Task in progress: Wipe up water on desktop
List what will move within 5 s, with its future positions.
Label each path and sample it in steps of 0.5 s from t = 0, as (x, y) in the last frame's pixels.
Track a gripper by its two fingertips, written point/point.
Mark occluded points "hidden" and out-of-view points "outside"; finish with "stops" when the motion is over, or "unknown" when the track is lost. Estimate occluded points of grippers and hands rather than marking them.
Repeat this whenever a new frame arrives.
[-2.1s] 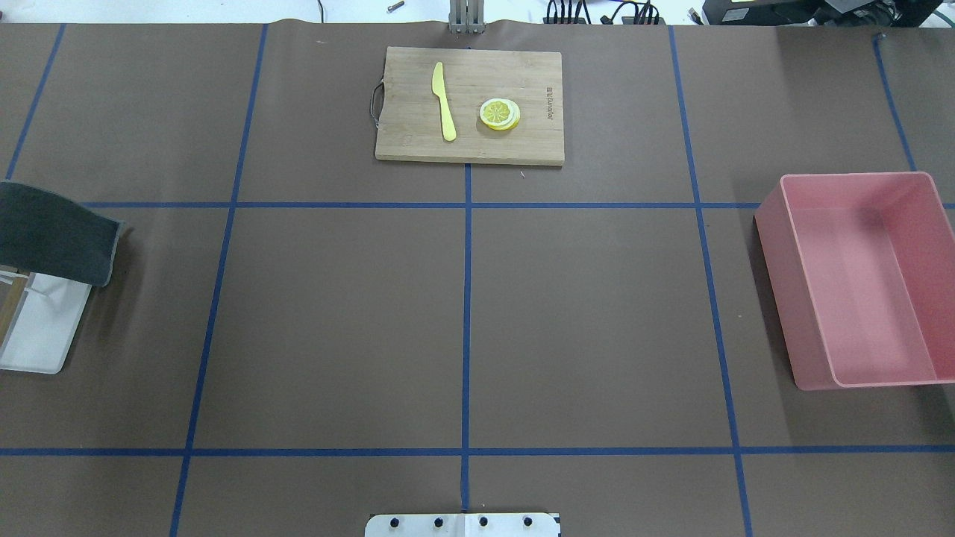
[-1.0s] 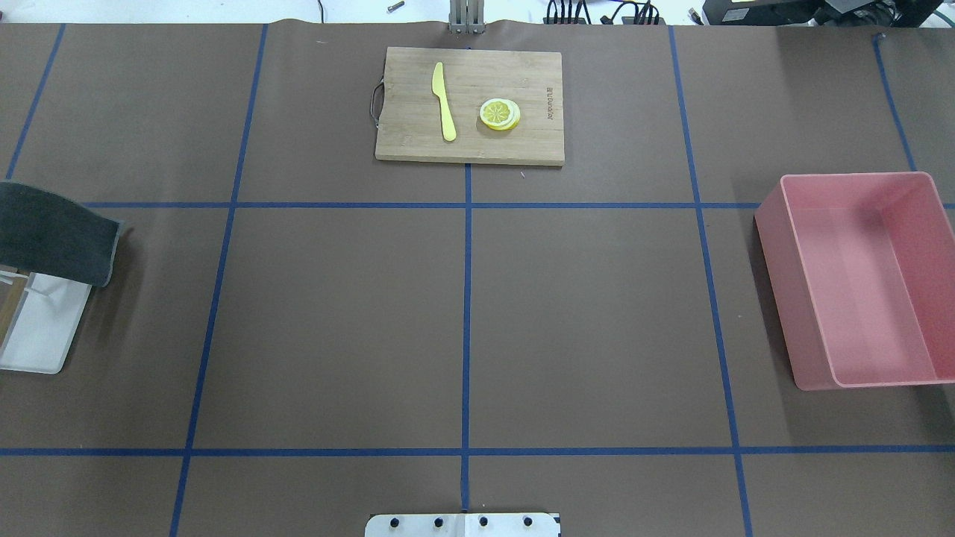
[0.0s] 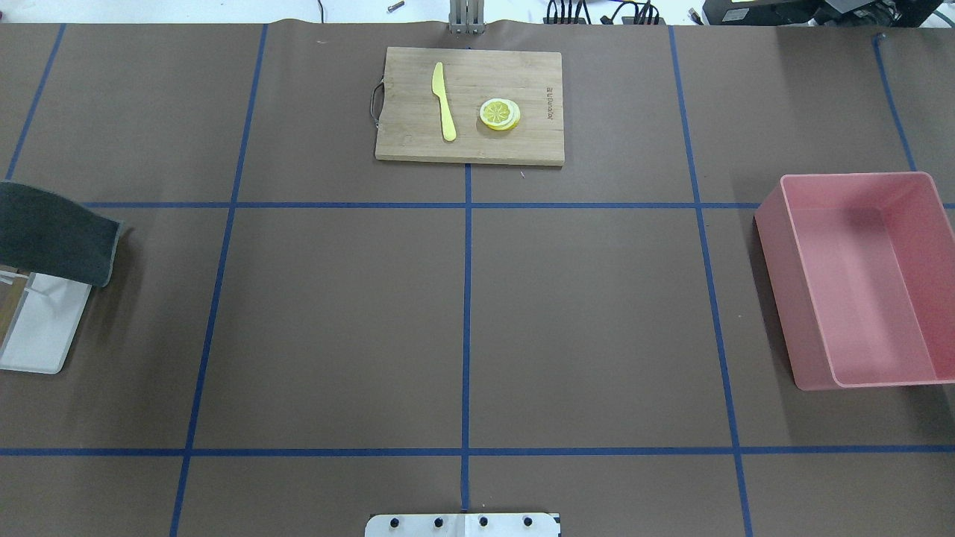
robot's left gripper: outside outside outside outside outside/(5, 196) outside/(17, 209) outside/(12, 218) outside/(13, 224) outside/(14, 224) outside/(6, 217) outside

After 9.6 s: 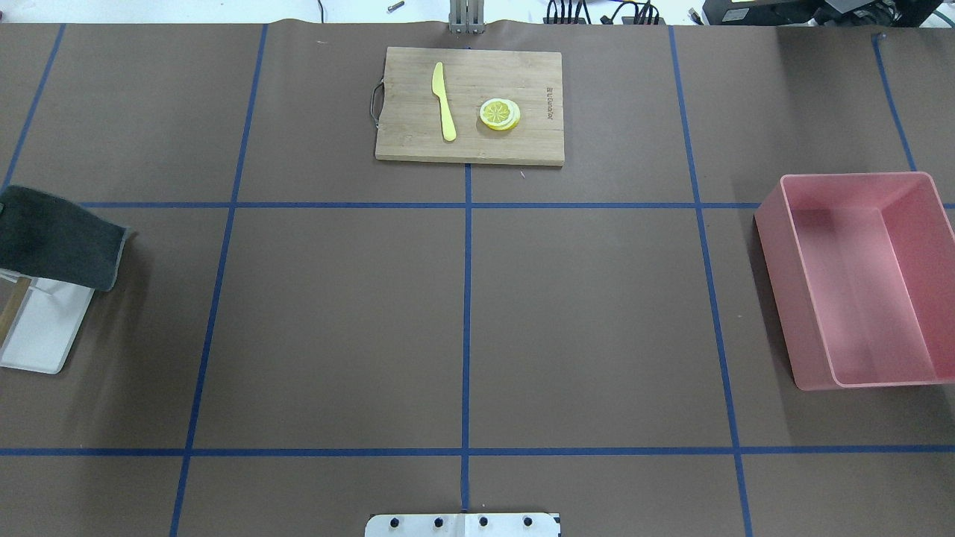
dark grey cloth: (58, 239) (57, 238) (57, 237) (54, 230) (41, 197) (42, 128) (126, 90) (244, 95) (347, 100) (434, 107) (507, 124)
robot's left gripper: outside/(3, 214) outside/(3, 214) outside/(0, 214) (1, 208)/(2, 208) outside outside (75, 37)/(76, 36) (229, 60)/(230, 59) (333, 56)/(334, 55) (429, 70)/(430, 69) (499, 65)/(500, 64)
robot's right gripper: outside outside outside outside outside (948, 120)/outside (850, 102)/(906, 101) (697, 134)/(756, 126) (643, 166)/(696, 148) (617, 172)/(666, 145) (559, 211)/(607, 174)

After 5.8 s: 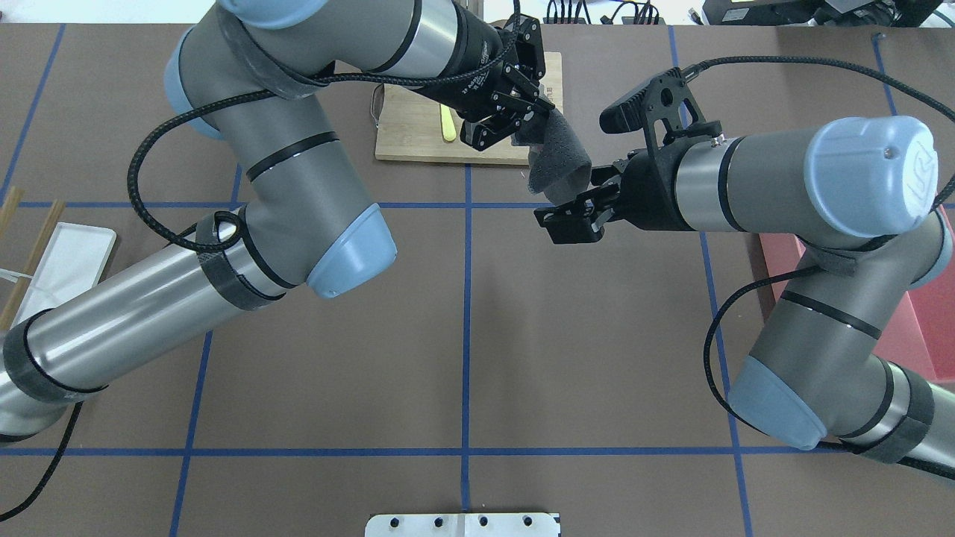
dark grey cloth: (557, 157) (562, 168) (560, 181) (561, 181) (588, 166) (643, 166) (680, 210) (691, 248) (668, 265) (645, 278) (612, 295)
robot's left gripper: (546, 109)/(546, 107) (556, 121)/(557, 120) (554, 125)/(555, 124) (546, 131)/(549, 127) (474, 151)/(512, 96) (353, 100)/(394, 33) (269, 81)/(307, 17) (234, 78)/(274, 18) (218, 86)/(258, 29) (198, 79)/(237, 23) (186, 70)/(225, 13)
robot's right gripper: (539, 217)/(587, 179) (543, 206)/(584, 175) (559, 192)/(567, 186) (563, 191)/(566, 189) (578, 183)/(581, 181) (667, 168)/(670, 166) (724, 206)/(727, 204) (703, 244)/(705, 241) (680, 259)/(681, 257) (640, 282)/(642, 279) (606, 306)/(608, 304)

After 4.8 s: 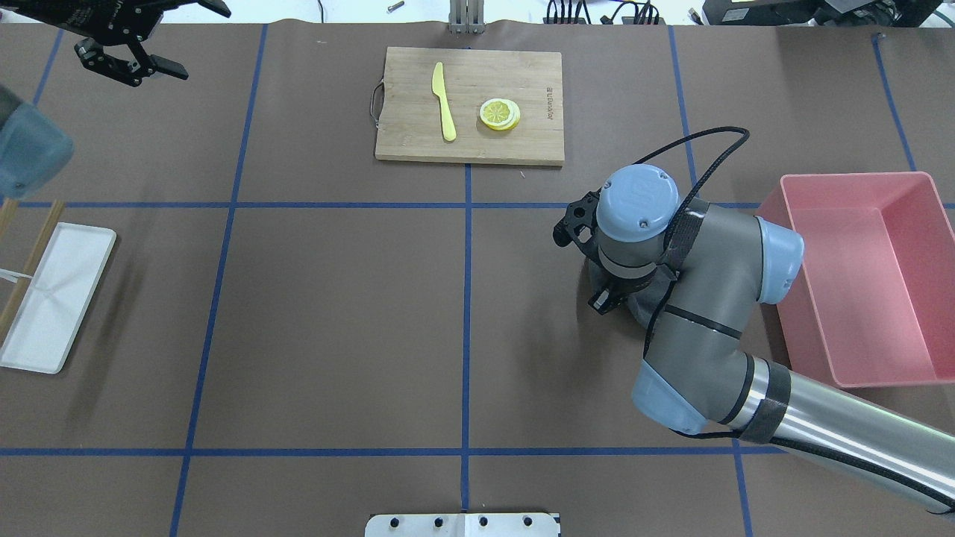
dark grey cloth: (631, 289) (581, 304) (532, 317) (490, 312) (533, 302) (577, 291) (622, 269) (681, 237) (746, 190) (850, 188) (879, 207)
robot's right gripper: (620, 298)/(622, 296) (576, 316)/(579, 314) (520, 324)/(523, 322) (488, 318)/(491, 317) (541, 315)/(543, 314) (591, 286)/(594, 285) (638, 269)/(641, 269) (695, 226)/(697, 226) (750, 173)/(753, 174) (871, 155)/(873, 156) (928, 204)/(930, 206)

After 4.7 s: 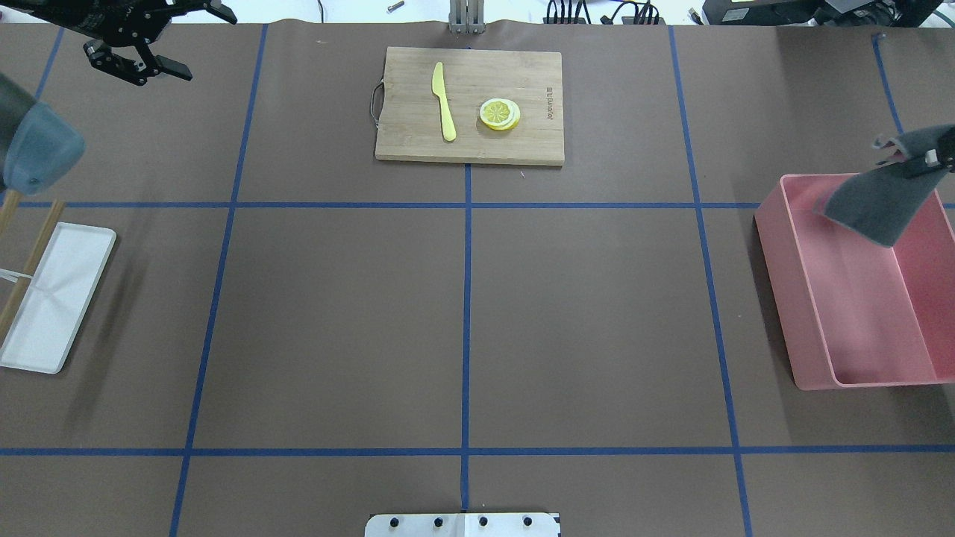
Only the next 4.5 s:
dark grey cloth: (889, 192) (874, 214) (858, 236) (842, 258) stops
robot's left gripper: (192, 72)/(233, 21) (192, 75)/(233, 24) (188, 78)/(230, 30) (173, 66)/(215, 16) (45, 14)/outside outside outside outside outside outside
robot's right gripper: (904, 174)/(906, 175) (924, 212)/(933, 217) (946, 202)/outside outside outside outside outside outside outside outside

